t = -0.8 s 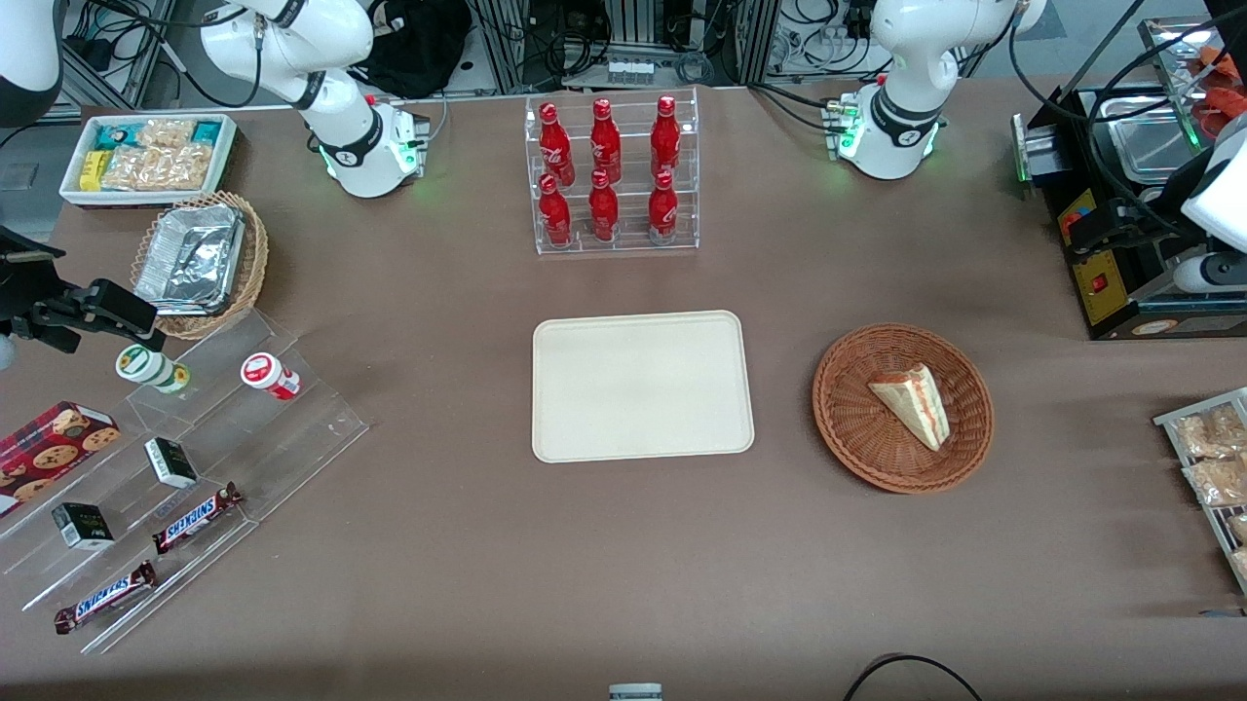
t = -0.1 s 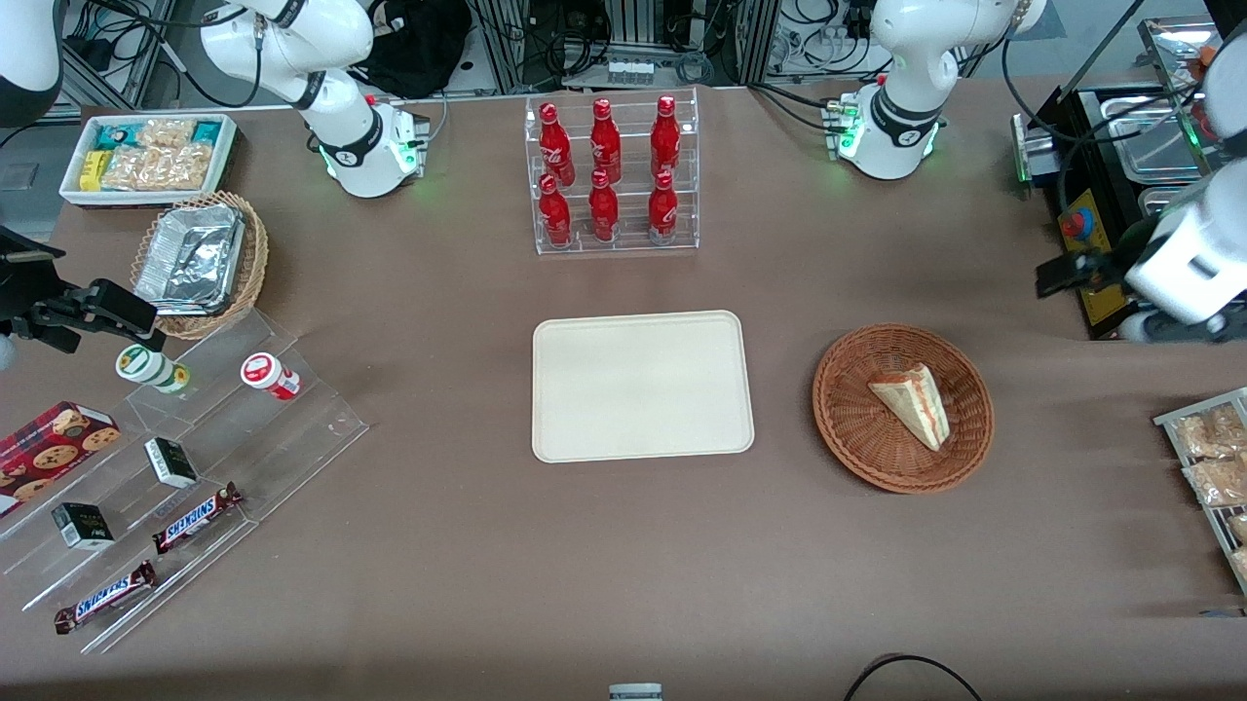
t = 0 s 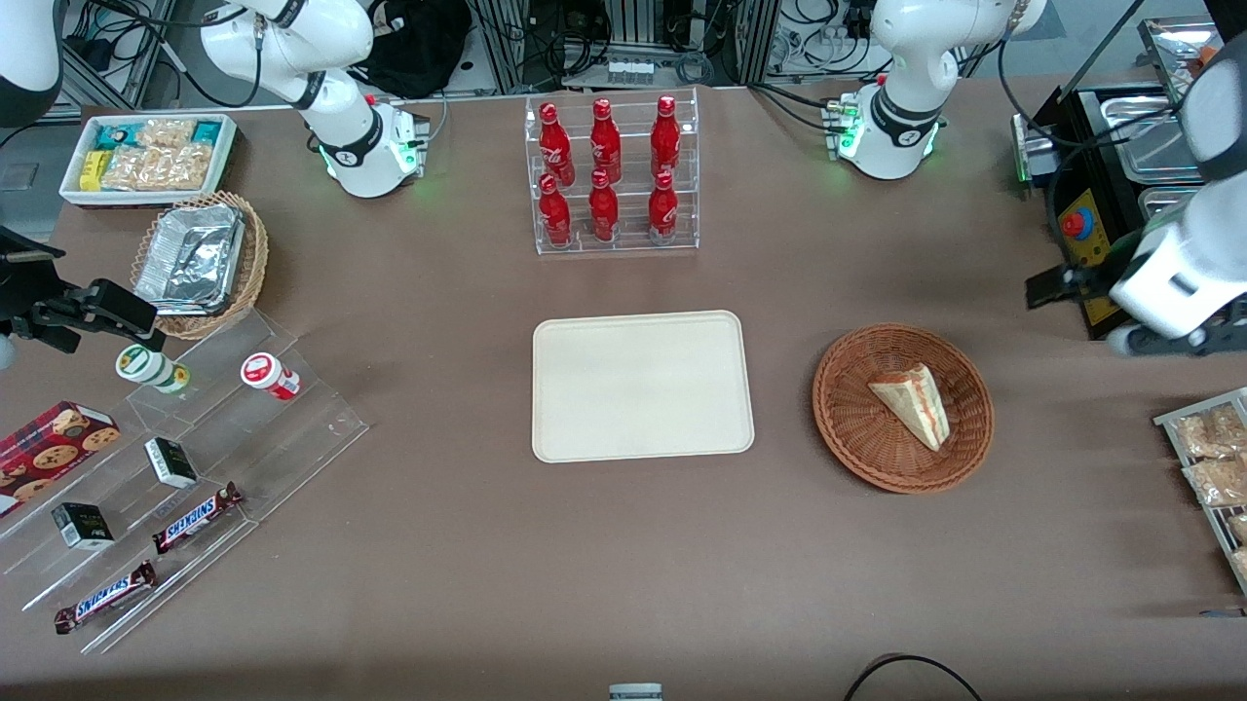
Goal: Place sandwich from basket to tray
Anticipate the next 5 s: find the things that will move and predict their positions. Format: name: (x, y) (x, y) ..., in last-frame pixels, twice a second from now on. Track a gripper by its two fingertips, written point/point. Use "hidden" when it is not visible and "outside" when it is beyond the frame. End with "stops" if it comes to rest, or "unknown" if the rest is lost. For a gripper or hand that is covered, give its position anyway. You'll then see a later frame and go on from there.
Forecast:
triangular sandwich: (914, 403) (914, 403) (914, 403) (914, 403) (914, 403) (920, 401) (931, 388) (855, 372) (756, 365) (687, 367) (660, 372)
gripper: (1031, 303)/(1105, 298) (966, 362)/(1023, 339) (926, 381)/(967, 348) (903, 386)/(943, 355) (889, 394)/(926, 365) (902, 390)/(916, 380) (939, 364)/(949, 357) (840, 332)/(849, 328) (732, 324)/(740, 322) (668, 329)/(676, 329) (649, 336)/(656, 336)

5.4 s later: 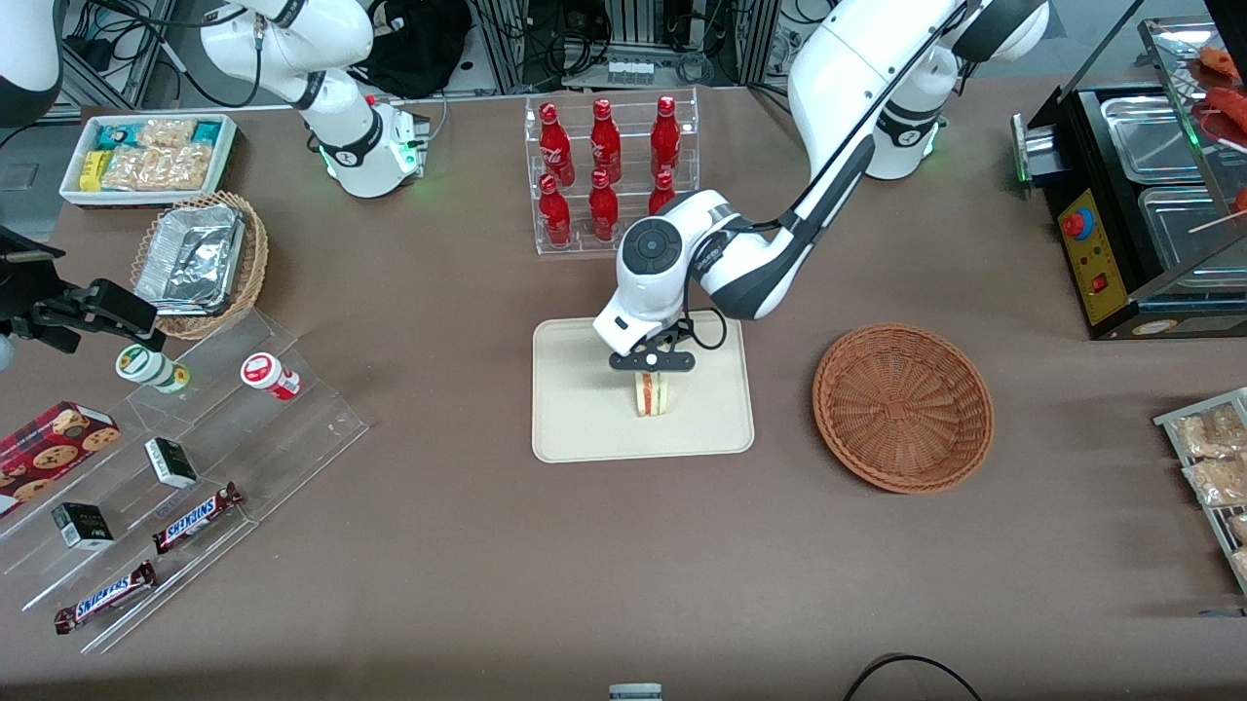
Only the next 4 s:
gripper: (648, 347)/(655, 347) (639, 350)/(659, 350) (640, 340)/(695, 334) (751, 328)/(815, 306) (869, 291)/(941, 269) (1002, 240)/(1082, 227) (1045, 227)/(1130, 218) (1043, 241)/(1127, 238) (1042, 245)/(1128, 243)

